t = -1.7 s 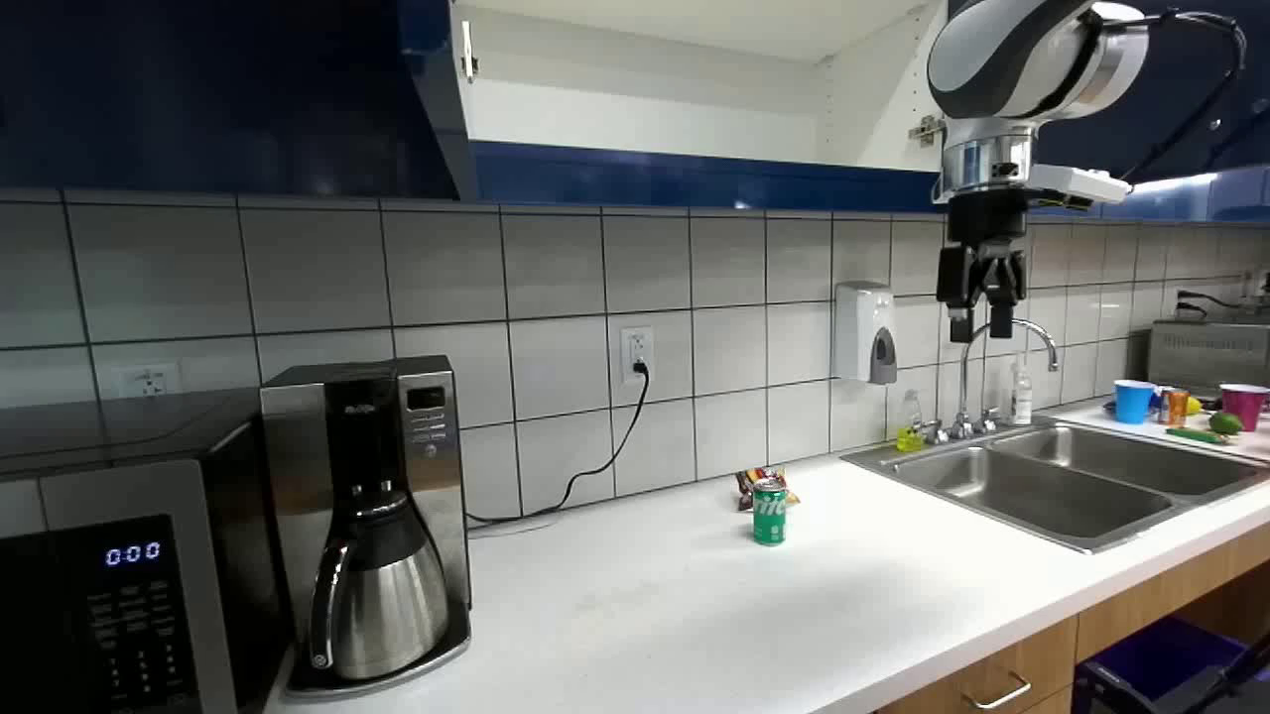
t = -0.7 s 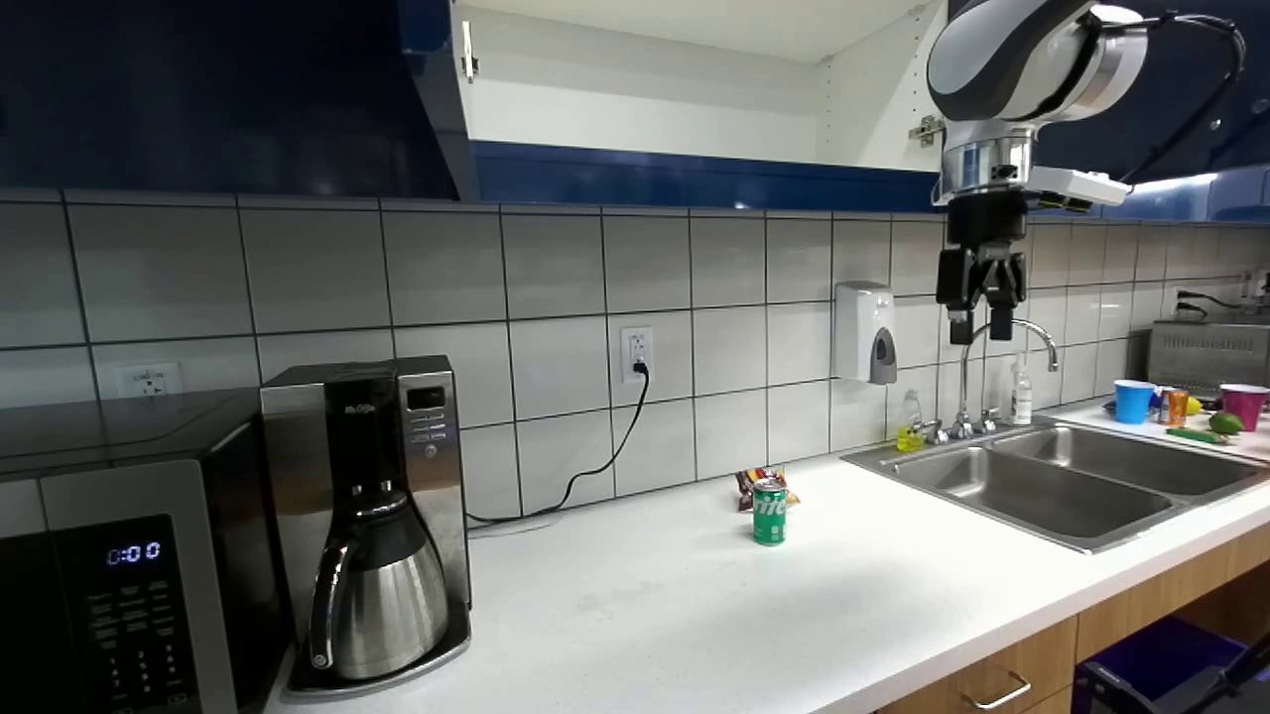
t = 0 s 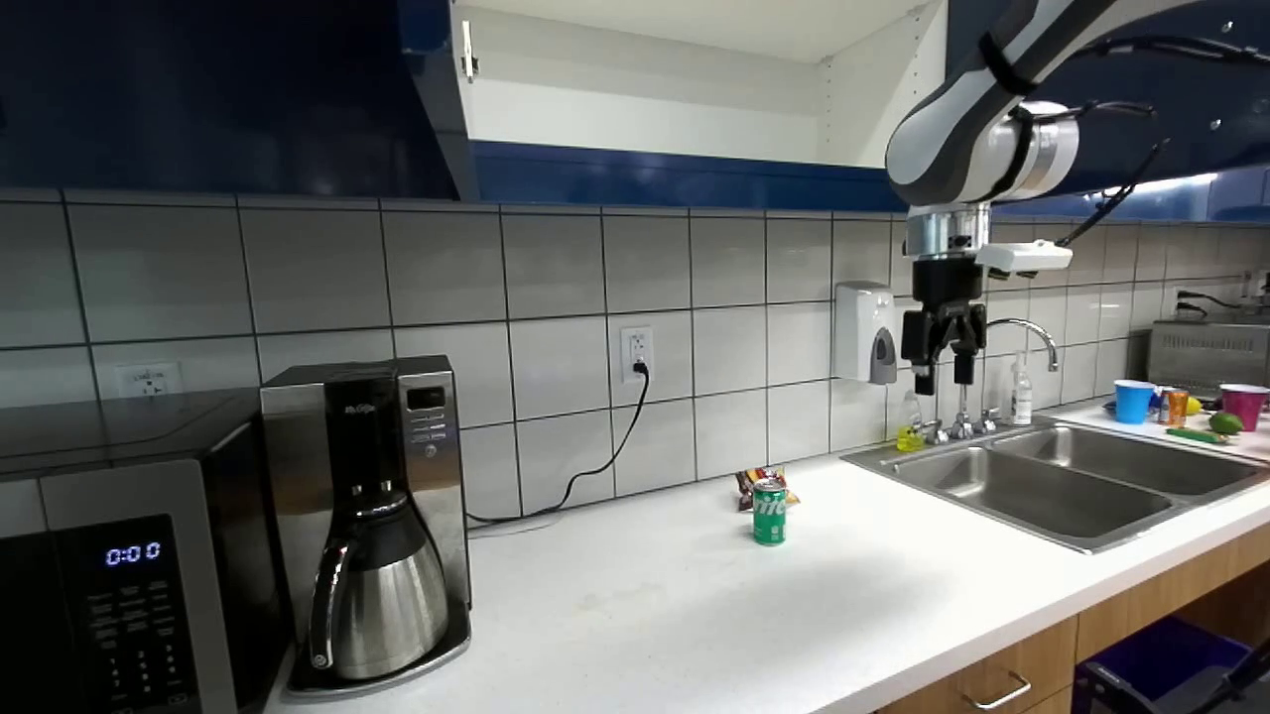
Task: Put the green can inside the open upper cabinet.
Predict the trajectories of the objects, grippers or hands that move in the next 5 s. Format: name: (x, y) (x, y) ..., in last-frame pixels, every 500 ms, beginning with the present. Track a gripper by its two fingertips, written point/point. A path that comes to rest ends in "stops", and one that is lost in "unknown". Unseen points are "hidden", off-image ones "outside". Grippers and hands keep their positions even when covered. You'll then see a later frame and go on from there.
gripper: (963, 382)/(930, 393) (932, 436)/(900, 452) (896, 482)/(864, 502) (866, 507)/(832, 528) (843, 511)/(807, 532) (820, 507)/(785, 527) (805, 505)/(769, 525) (796, 501)/(760, 520) stops

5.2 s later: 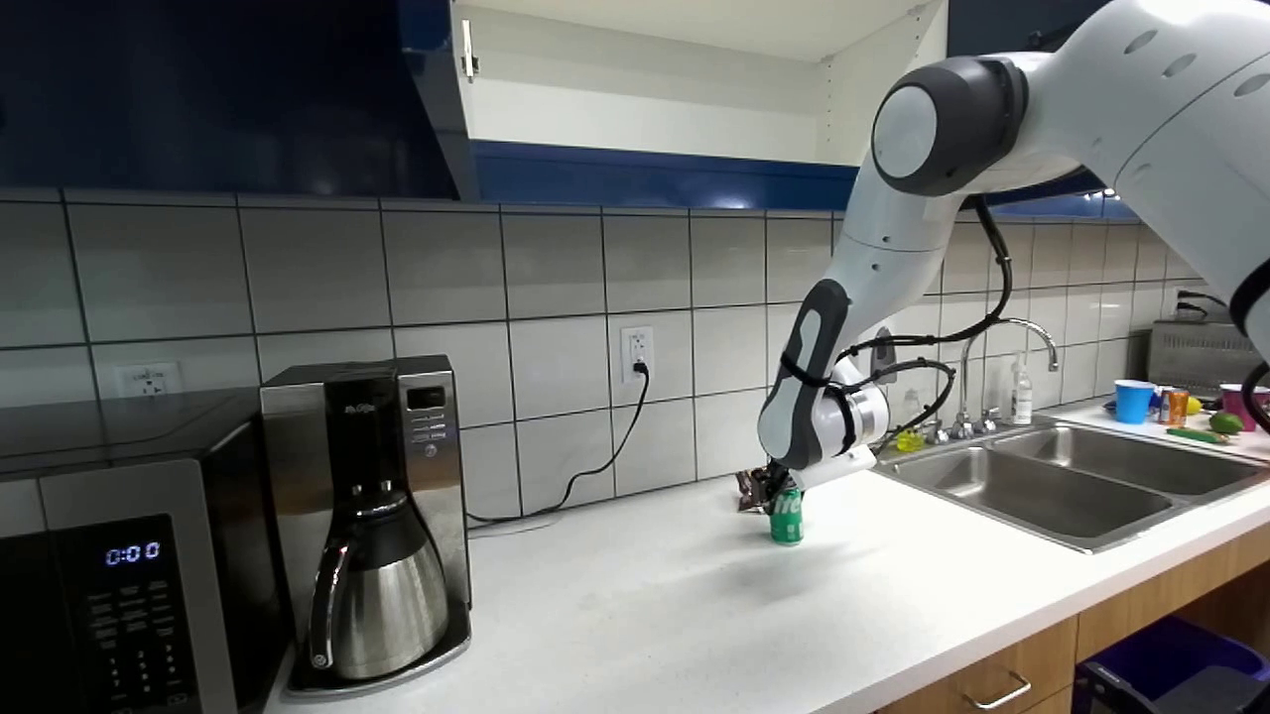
green soda can: (786, 512) (791, 496) (796, 474) (811, 442) (824, 388) (825, 322) (822, 260) (808, 208) (792, 163) (773, 134) (757, 120)
gripper: (795, 501)/(770, 512) (801, 487)/(774, 498) (806, 465)/(779, 476) (820, 435)/(793, 446) (834, 382)/(806, 392) (836, 317)/(806, 326) (832, 255)/(801, 263) (820, 202)/(788, 208) (803, 157)/(771, 159) (784, 130)/(751, 132) (769, 116)/(737, 116)

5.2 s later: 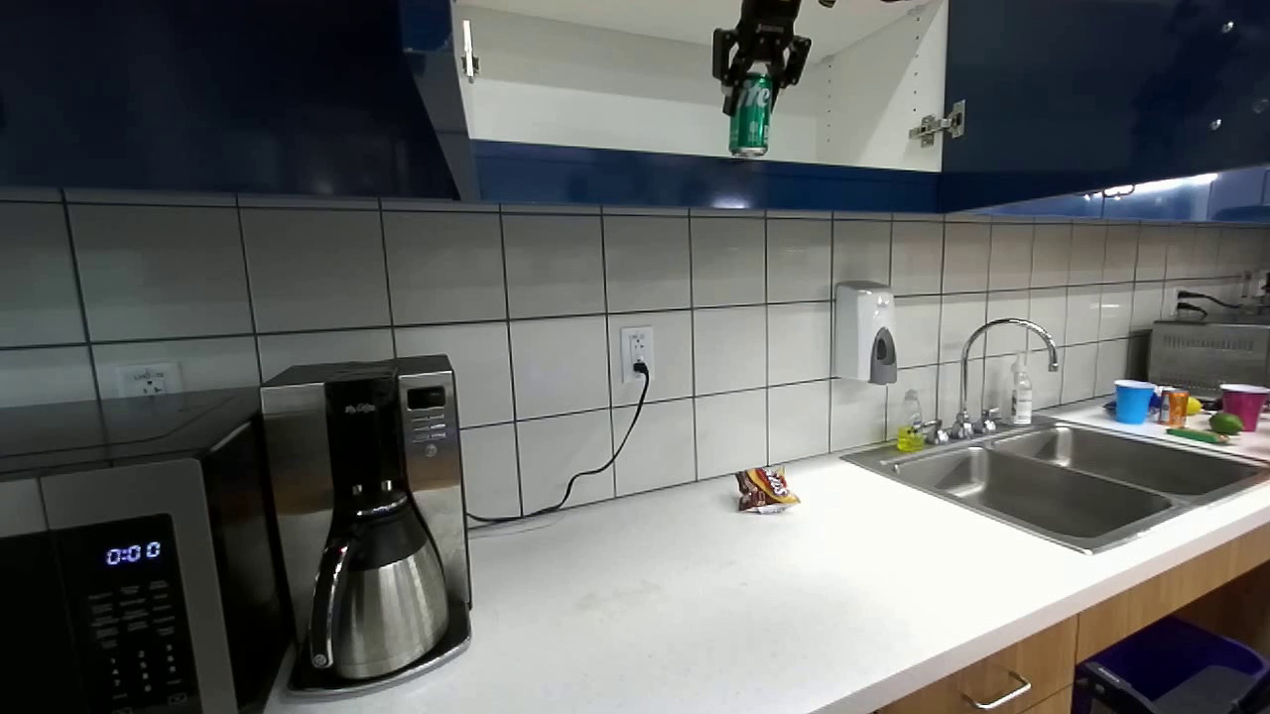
gripper: (765, 114)/(732, 115) (764, 94)/(730, 94) (761, 103)/(728, 103) (749, 126)/(717, 126) (754, 124)/(711, 125) (761, 117)/(713, 118) (771, 105)/(722, 103) (784, 109)/(735, 106) (818, 118)/(770, 115) (857, 163)/(810, 161) (878, 237)/(832, 239)

